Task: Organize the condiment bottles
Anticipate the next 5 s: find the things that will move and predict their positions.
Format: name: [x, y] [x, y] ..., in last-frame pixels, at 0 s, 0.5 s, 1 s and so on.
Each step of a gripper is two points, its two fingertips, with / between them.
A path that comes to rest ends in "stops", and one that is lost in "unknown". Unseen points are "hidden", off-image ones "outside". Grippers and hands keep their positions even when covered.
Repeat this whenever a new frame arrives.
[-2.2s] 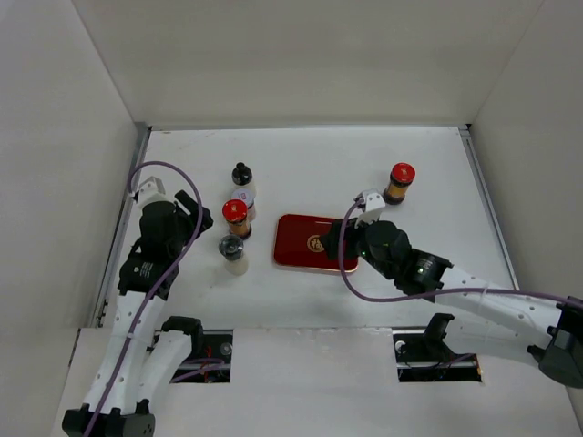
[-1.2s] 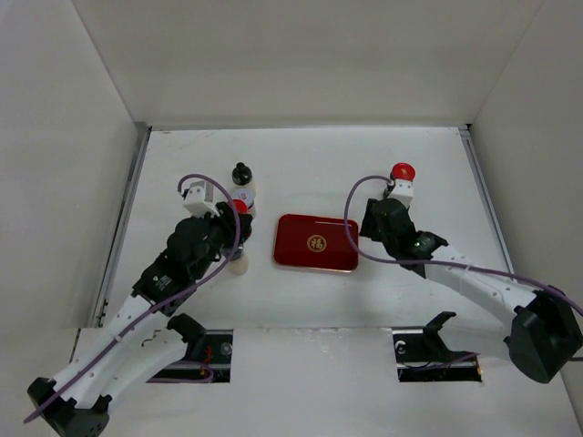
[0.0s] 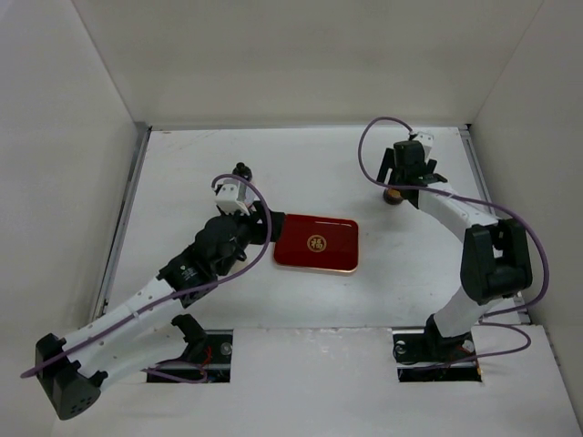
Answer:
red-lidded dark sauce jar: [399, 184] [387, 186] [360, 203] [345, 219] stops
red-lidded dark sauce jar: hidden hidden [237, 219] [237, 219] hidden hidden [234, 202] [246, 194] hidden hidden [317, 219]
robot's left gripper: [261, 212]/[283, 213] [254, 210]/[276, 210] [218, 212]/[247, 206] [217, 218]/[248, 212] [219, 218]/[249, 211] [224, 217]/[246, 211] [214, 205]/[239, 200] [276, 201]/[302, 203] [301, 210]/[325, 214] [304, 206]/[332, 210] [262, 193]/[288, 192]
robot's right gripper: [387, 177]/[414, 184] [386, 180]/[409, 184] [341, 198]/[365, 196] [335, 217]/[358, 214] [329, 209]/[360, 206] [334, 203]/[365, 200] [333, 210]/[364, 206] [350, 204]/[378, 205] [360, 201]/[389, 206] [360, 201]/[389, 206] [369, 203]/[378, 205]

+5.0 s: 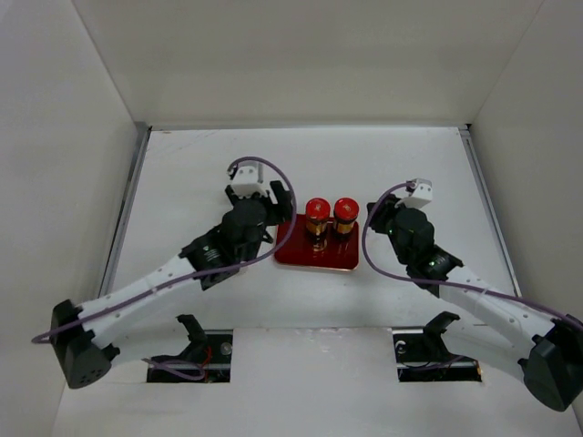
grey-capped salt grinder: [234, 255] [234, 255] [234, 255] hidden hidden [291, 219] stops
small white-lidded jar: hidden [244, 205] [244, 205] hidden [244, 205] [244, 205] hidden hidden [254, 235] [293, 261] hidden
robot's left gripper: [262, 193]/[288, 192] [211, 245]/[243, 238] [225, 248]/[247, 244] [262, 215]/[286, 215] [283, 213]/[305, 214] [275, 205]/[305, 206] [227, 195]/[255, 187] [233, 202]/[251, 198] [239, 219]/[261, 217] [295, 245]/[315, 252] [336, 234]/[356, 243]
robot's right gripper: [369, 203]/[378, 205] [356, 204]/[385, 209] [353, 207]/[382, 210] [353, 207]/[382, 210] [353, 207]/[382, 210] [353, 207]/[382, 210] [357, 207]/[376, 209] [353, 206]/[381, 208] [360, 199]/[388, 202] [370, 194]/[399, 201] [379, 193]/[408, 201]

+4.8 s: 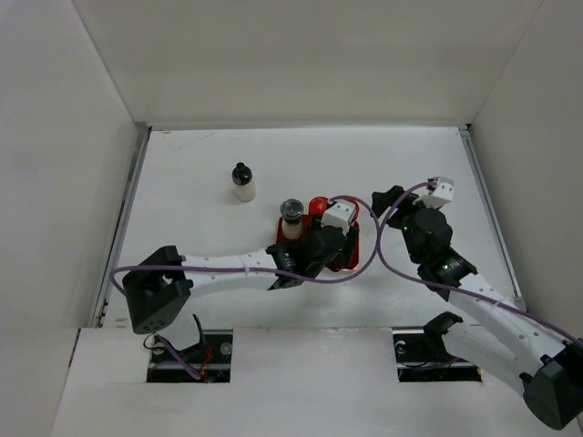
black-capped white bottle: [243, 182] [243, 182] [243, 182] [243, 182] [243, 182] [243, 182] hidden hidden hidden [304, 242] [304, 242]
robot's left gripper: [332, 234]/[351, 242] [334, 236]/[354, 246] [316, 220]/[346, 231] [226, 171]/[254, 162] [229, 174]/[253, 166] [234, 180]/[252, 175] [235, 211]/[257, 209] [283, 237]/[303, 243] [294, 234]/[315, 241] [287, 220]/[322, 230] [216, 211]/[249, 199]
robot's right gripper: [375, 192]/[404, 200] [380, 194]/[408, 203] [380, 195]/[406, 204] [380, 196]/[406, 205] [377, 198]/[404, 207] [377, 197]/[404, 206] [376, 197]/[403, 206] [376, 197]/[403, 206] [375, 198]/[403, 206] [385, 201]/[398, 205] [381, 215]/[403, 224]

